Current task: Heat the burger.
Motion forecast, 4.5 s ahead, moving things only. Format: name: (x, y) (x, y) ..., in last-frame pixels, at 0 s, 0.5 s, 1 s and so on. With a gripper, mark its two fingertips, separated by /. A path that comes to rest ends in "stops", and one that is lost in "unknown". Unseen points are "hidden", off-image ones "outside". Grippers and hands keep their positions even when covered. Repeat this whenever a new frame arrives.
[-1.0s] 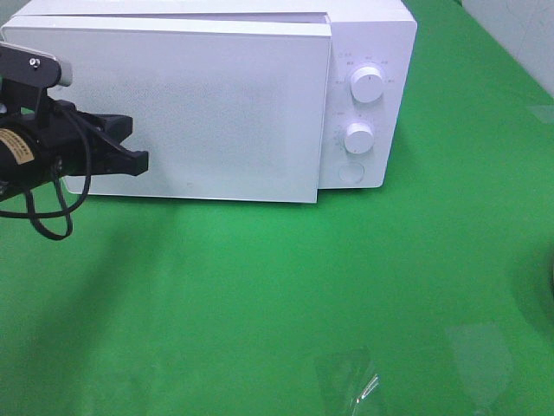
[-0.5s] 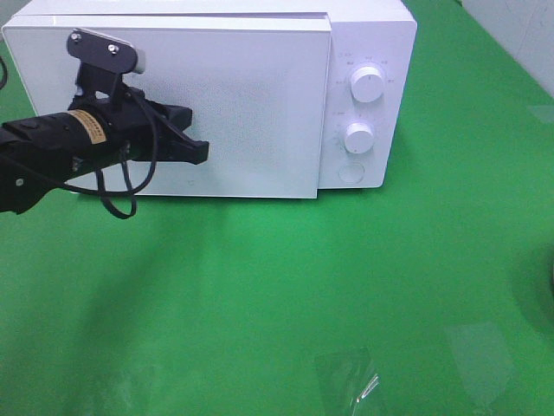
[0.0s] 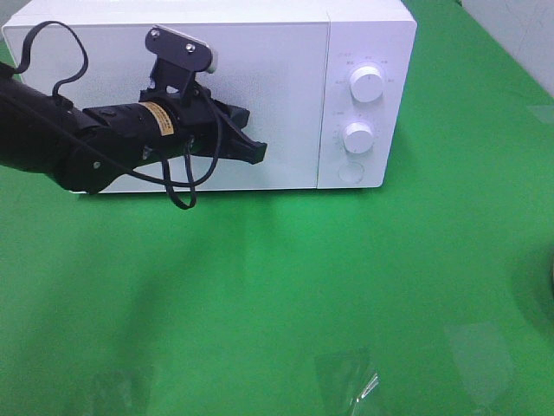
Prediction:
black robot gripper: (263, 153)/(247, 117) (309, 140)/(290, 103) (350, 188)/(350, 158) (269, 214)/(276, 169) (129, 219)/(134, 147) outside outside outside outside outside

